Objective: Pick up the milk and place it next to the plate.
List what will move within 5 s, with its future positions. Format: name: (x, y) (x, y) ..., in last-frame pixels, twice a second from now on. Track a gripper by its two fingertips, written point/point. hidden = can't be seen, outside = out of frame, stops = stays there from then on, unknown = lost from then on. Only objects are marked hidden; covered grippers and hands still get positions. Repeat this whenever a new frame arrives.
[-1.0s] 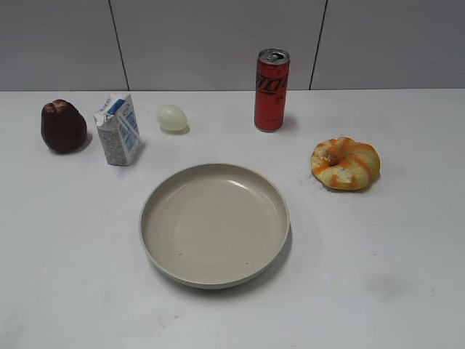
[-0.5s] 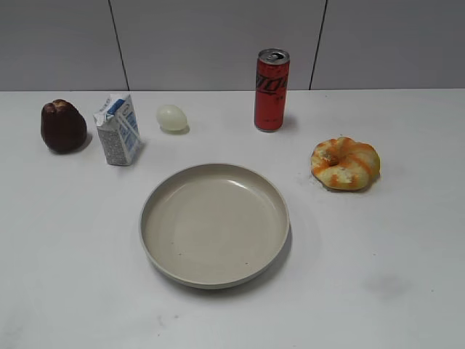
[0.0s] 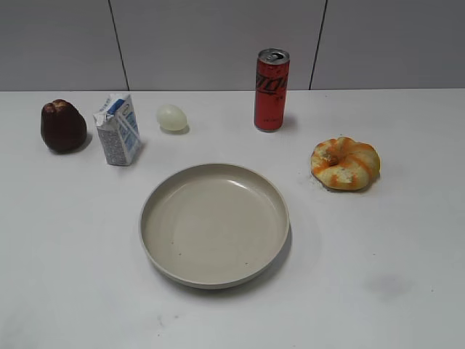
small blue and white milk carton: (118, 129) (118, 129) (118, 129) (123, 128) (148, 120) (173, 112) (199, 116) (214, 128) (216, 139) stops
robot's left gripper: outside outside (80, 75)/(114, 81) (98, 110)/(131, 114) (113, 132)/(129, 133) (144, 95)/(155, 101) (203, 118)/(203, 131) (219, 124)/(216, 137) (219, 135)/(216, 148) (220, 106)/(215, 136) (83, 22)/(116, 41)

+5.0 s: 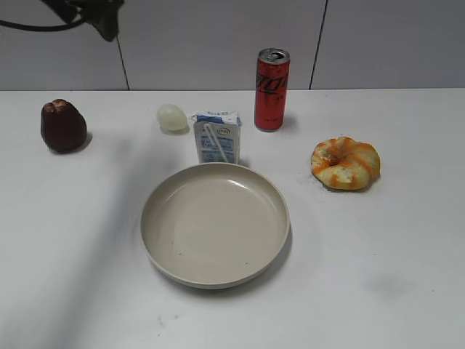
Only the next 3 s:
robot's left gripper: (72, 21)/(108, 38) outside/(17, 56) outside outside stops

